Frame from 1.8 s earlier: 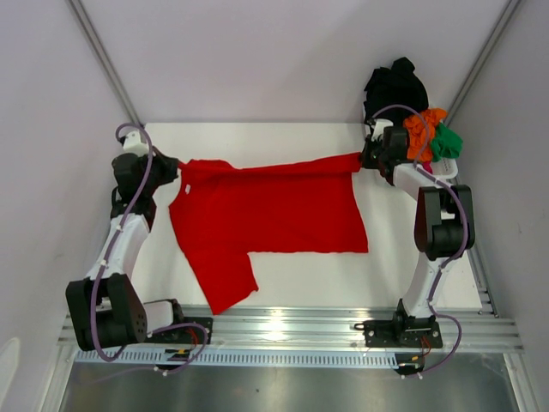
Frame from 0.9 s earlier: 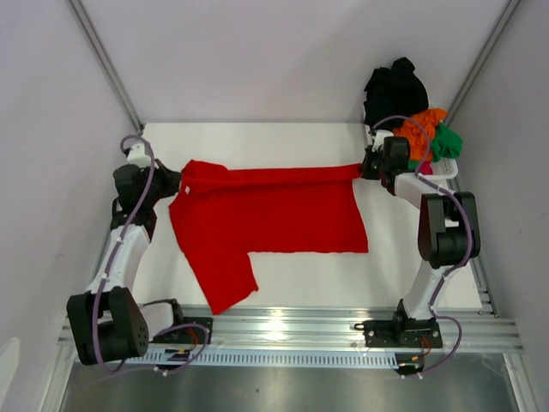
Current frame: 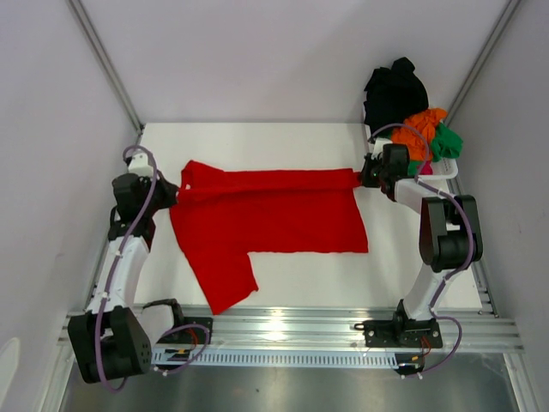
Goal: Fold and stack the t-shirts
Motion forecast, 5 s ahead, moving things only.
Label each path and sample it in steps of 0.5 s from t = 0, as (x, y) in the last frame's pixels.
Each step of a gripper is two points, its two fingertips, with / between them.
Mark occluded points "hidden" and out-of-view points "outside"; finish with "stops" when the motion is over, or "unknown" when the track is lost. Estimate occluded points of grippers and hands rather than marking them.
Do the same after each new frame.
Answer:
robot's left gripper: (176, 186)/(176, 186) (161, 189)/(186, 185) (170, 198)/(188, 181) (184, 213)/(189, 195) (186, 214)/(190, 198) (187, 215)/(191, 201) (191, 215)/(195, 202) (191, 219)/(195, 206) (192, 220)/(197, 209) (195, 213)/(195, 213) (190, 200)/(190, 200)
robot's right gripper: (360, 177)/(360, 177) (347, 174)/(368, 174) (328, 170)/(351, 168) (317, 173)/(339, 172) (316, 168)/(339, 168) (316, 166)/(339, 166) (315, 170)/(338, 170) stops

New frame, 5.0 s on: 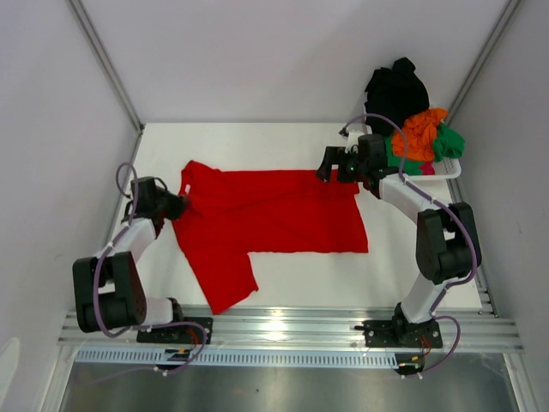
robot's left gripper: (190, 200)/(190, 200) (195, 217)/(195, 217) (193, 232)/(193, 232) (183, 219)/(191, 200) (190, 169)/(199, 157) (188, 173)/(195, 159) (194, 177)/(199, 165) (197, 170)/(199, 166) (197, 174)/(197, 174) (191, 182)/(191, 182) (188, 187)/(188, 187)
robot's right gripper: (316, 174)/(339, 174) (317, 176)/(340, 176) (316, 177)/(339, 176) (314, 178)/(337, 177) (306, 171)/(328, 170) (304, 167)/(326, 168) (304, 168)/(326, 168) (305, 169)/(327, 170) (305, 169)/(327, 170) (306, 175)/(328, 176) (306, 175)/(328, 176)

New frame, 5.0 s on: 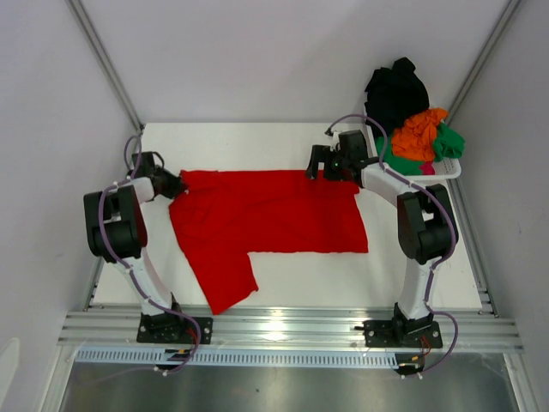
robot's left gripper: (188, 186)/(188, 186) (182, 188)/(182, 188) (169, 192)/(179, 174) (193, 227)/(198, 210) (191, 232)/(197, 215) (197, 232)/(199, 226) (195, 221)/(195, 221) (194, 223)/(194, 223) (195, 229)/(196, 228) (185, 221)/(195, 203) (190, 178)/(190, 178)
robot's right gripper: (306, 175)/(328, 176) (306, 176)/(328, 177) (305, 177)/(327, 177) (303, 177)/(325, 178) (302, 178)/(324, 178) (302, 179)/(324, 179) (302, 179)/(325, 180) (304, 185)/(326, 185) (304, 187)/(326, 188) (304, 186)/(326, 185) (311, 184)/(314, 184)

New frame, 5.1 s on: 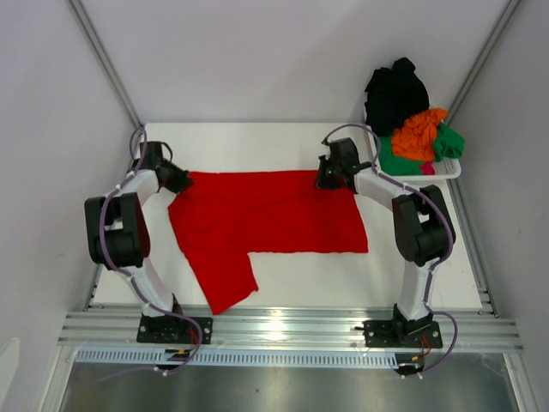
robot's left gripper: (193, 182)/(193, 182) (195, 187)/(195, 187) (193, 181)/(193, 181) (193, 181)/(193, 181) (191, 169)/(191, 169) (170, 146)/(188, 133) (183, 191)/(209, 186) (193, 191)/(218, 188) (191, 193)/(216, 191) (188, 187)/(213, 184) (193, 184)/(216, 177)
robot's right gripper: (315, 185)/(315, 185) (325, 190)/(325, 190) (322, 184)/(322, 184) (320, 181)/(320, 181) (318, 177)/(318, 177) (308, 160)/(324, 164) (304, 161)/(324, 163) (305, 166)/(327, 169) stops

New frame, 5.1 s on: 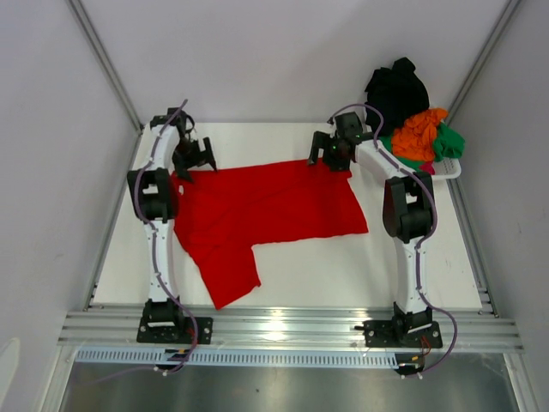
red t-shirt: (256, 213) (256, 210) (256, 204) (256, 199) (258, 192) stops
robot's left gripper: (195, 183)/(217, 173) (195, 176)/(212, 158) (203, 163)/(213, 142) (204, 160)/(212, 138) (203, 154)/(210, 132) (202, 147)/(209, 125) (169, 102)/(186, 85) (158, 193)/(180, 177) (185, 258)/(200, 237) (201, 276)/(216, 257) (211, 271)/(223, 254)
robot's right gripper: (308, 165)/(329, 170) (308, 166)/(330, 170) (309, 165)/(331, 170) (320, 164)/(333, 167) (316, 151)/(332, 155) (311, 145)/(329, 150) (311, 111)/(335, 114) (358, 166)/(380, 180) (353, 212)/(373, 228) (352, 211)/(371, 228) (352, 208)/(370, 226)

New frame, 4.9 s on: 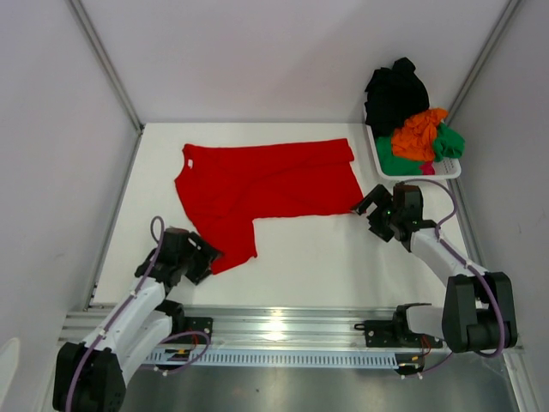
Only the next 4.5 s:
robot's left gripper: (211, 271)/(223, 255) (210, 270)/(221, 256) (209, 271)/(219, 261) (211, 268)/(211, 268) (211, 268)/(211, 268) (211, 268)/(211, 268) (208, 270)/(208, 270) (198, 258)/(198, 258) (195, 257)/(195, 257) (195, 252)/(195, 252)
robot's right gripper: (352, 208)/(370, 226) (352, 208)/(370, 227) (353, 205)/(370, 225) (352, 205)/(369, 225) (357, 205)/(370, 220) (358, 207)/(365, 213) (363, 210)/(363, 210) (365, 221)/(365, 221) stops

